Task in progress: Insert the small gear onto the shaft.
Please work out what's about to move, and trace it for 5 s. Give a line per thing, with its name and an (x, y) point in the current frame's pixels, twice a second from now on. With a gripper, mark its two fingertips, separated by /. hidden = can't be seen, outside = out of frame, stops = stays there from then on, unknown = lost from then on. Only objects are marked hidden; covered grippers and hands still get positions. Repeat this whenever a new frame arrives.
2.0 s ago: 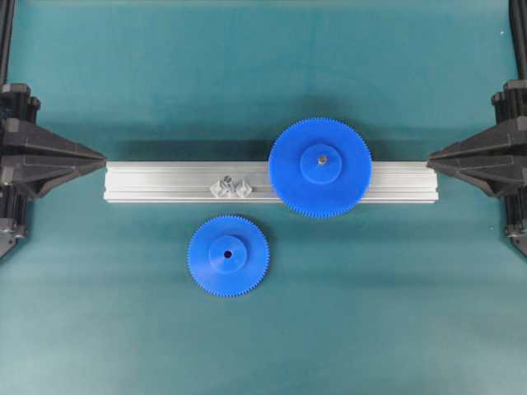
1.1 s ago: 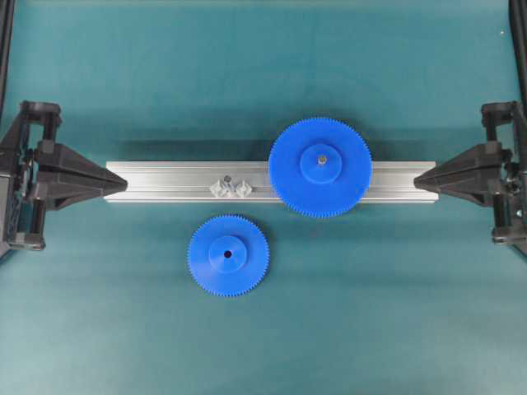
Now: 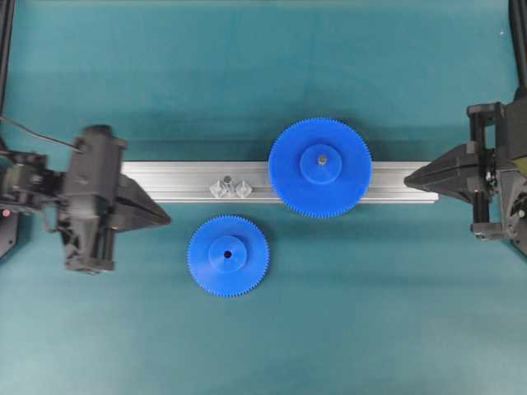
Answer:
robot's left gripper: (166, 219)/(166, 223) (190, 230)/(190, 233) (214, 241)/(214, 245) (229, 247)/(229, 251) (229, 252)/(229, 256) (226, 252)/(226, 255) (229, 252)/(229, 256) (236, 232)/(231, 279) (236, 229)/(232, 283) stops

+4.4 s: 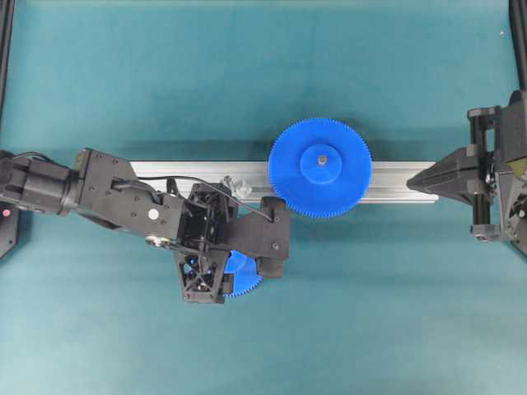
small blue gear: (228, 255) (228, 255) (228, 255) (228, 255) (228, 255) (228, 255) (228, 255) (228, 255) (224, 243) (230, 214) (231, 198)
robot's left gripper: (233, 229)/(229, 282) (234, 231)/(230, 283) (234, 232)/(230, 284) (232, 231)/(229, 282) (232, 231)/(229, 282) (231, 235)/(229, 278) (231, 237)/(228, 277) (234, 234)/(230, 275) (232, 223)/(224, 268) (235, 185)/(231, 232) (235, 172)/(231, 218)

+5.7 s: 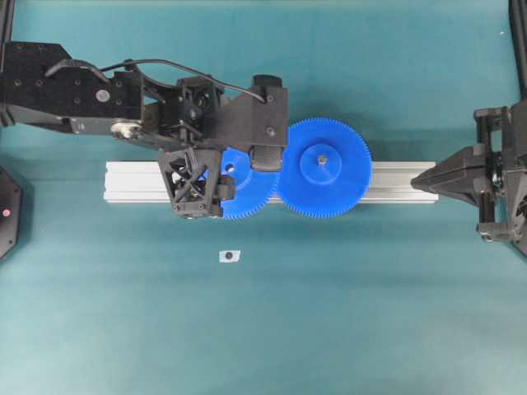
small blue gear: (233, 174) (231, 178) (230, 182) (231, 185) (231, 186) (227, 182) (228, 180) (228, 181) (228, 182) (229, 184) (230, 186)
robot's left gripper: (235, 145)/(235, 192) (234, 150)/(233, 195) (234, 155)/(233, 200) (234, 163)/(233, 205) (228, 161)/(228, 203) (221, 154)/(222, 196) (225, 153)/(226, 195) (228, 152)/(229, 194) (230, 143)/(231, 196) stops

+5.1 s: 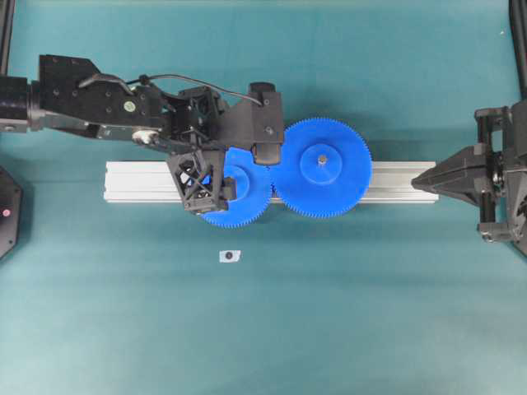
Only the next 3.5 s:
robot's left gripper: (230, 142)/(234, 195) (232, 139)/(235, 196) (224, 147)/(223, 206) (221, 143)/(220, 204) (219, 141)/(219, 202) (216, 144)/(216, 204) stops

